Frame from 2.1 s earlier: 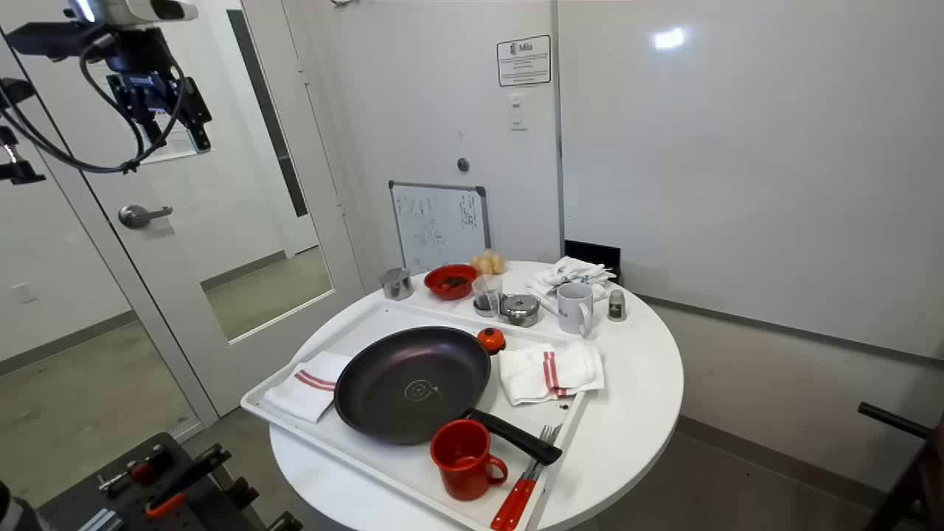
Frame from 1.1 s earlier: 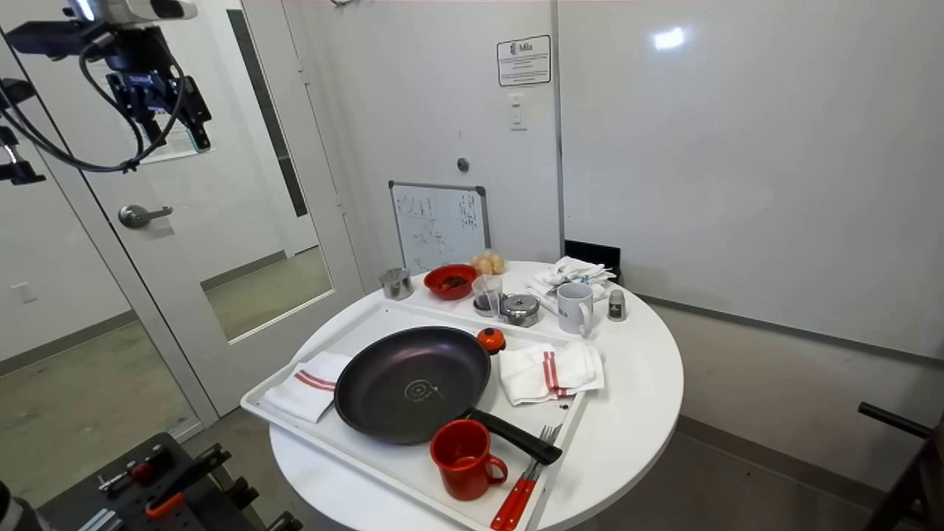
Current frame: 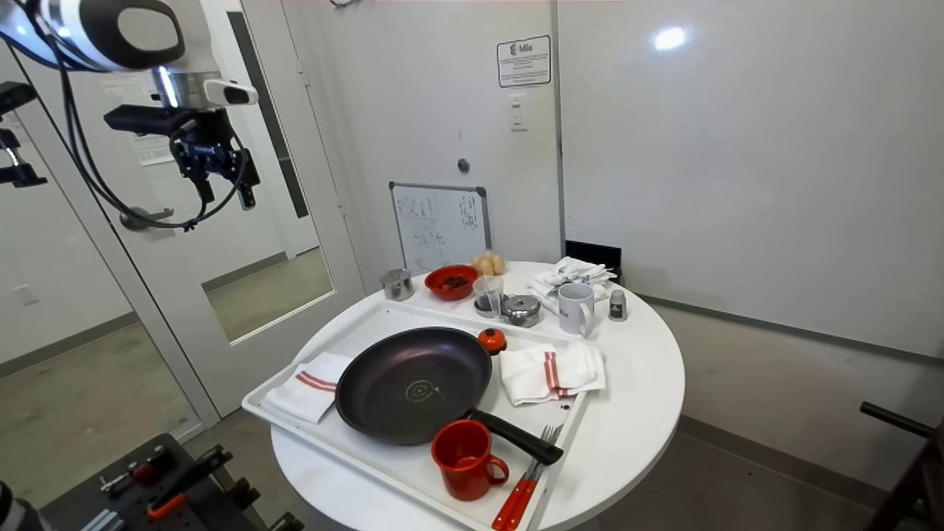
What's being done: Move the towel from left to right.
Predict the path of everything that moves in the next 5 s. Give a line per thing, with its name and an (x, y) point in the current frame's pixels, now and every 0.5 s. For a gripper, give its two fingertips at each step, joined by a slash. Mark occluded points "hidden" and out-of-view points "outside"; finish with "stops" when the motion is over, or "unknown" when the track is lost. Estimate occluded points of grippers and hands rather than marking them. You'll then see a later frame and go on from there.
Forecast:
gripper: (250, 208)/(213, 202) (271, 241)/(236, 235) (290, 274)/(256, 268) (309, 302)/(279, 295) (312, 307)/(283, 299) (315, 318)/(286, 310) (321, 352)/(294, 341) (316, 362)/(289, 350) (312, 379)/(286, 366) (327, 381)/(303, 368) (333, 388)/(309, 375)

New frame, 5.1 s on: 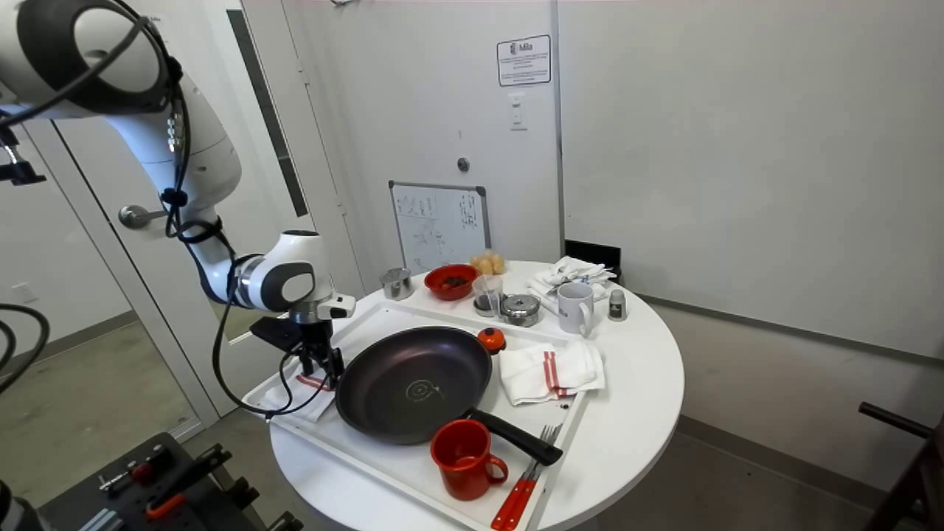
gripper: (333, 389)/(309, 376) (331, 389)/(313, 379) (326, 385)/(321, 383) (323, 384)/(323, 384) (324, 384)/(315, 379) (319, 382)/(298, 370) (321, 396)/(298, 383) (319, 399)/(300, 387) (314, 393)/(307, 389) (312, 391)/(310, 389) (307, 378)/(305, 376)

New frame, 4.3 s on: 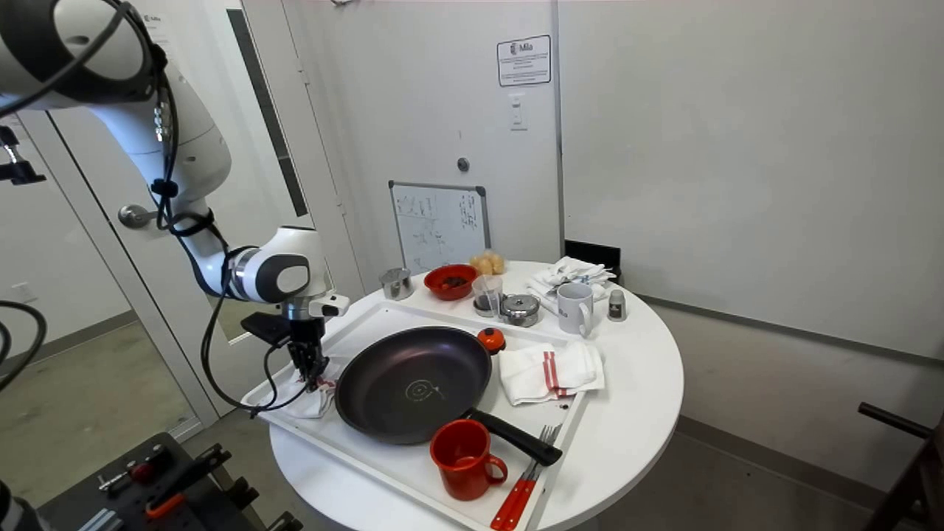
white towel with red stripes: (310, 386) (306, 373) (303, 360) (305, 364) (308, 371) (317, 377) (328, 383) (340, 388) (391, 369) (438, 353) (477, 343)
gripper: (312, 391)/(310, 390) (311, 385)/(308, 383) (298, 363)/(295, 362) (295, 354)/(292, 352) (303, 365)/(300, 364) (315, 388)/(314, 386) (323, 391)/(321, 388) (324, 390)/(323, 388) (382, 367)/(381, 364) (428, 350)/(427, 347) (469, 342)/(467, 339)

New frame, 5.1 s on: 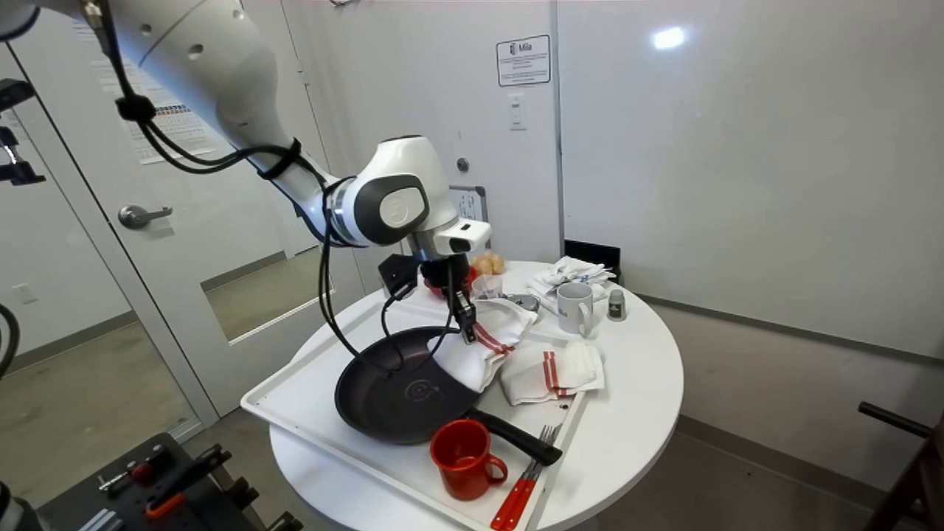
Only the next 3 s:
white towel with red stripes: (482, 342) (506, 341) (526, 341) (535, 342) (539, 350) (544, 358) (548, 362)
gripper: (473, 342)/(471, 340) (499, 341)/(497, 339) (517, 342)/(515, 340) (529, 340)/(527, 338) (529, 347)/(527, 344) (535, 359)/(533, 356) (542, 361)/(538, 355)

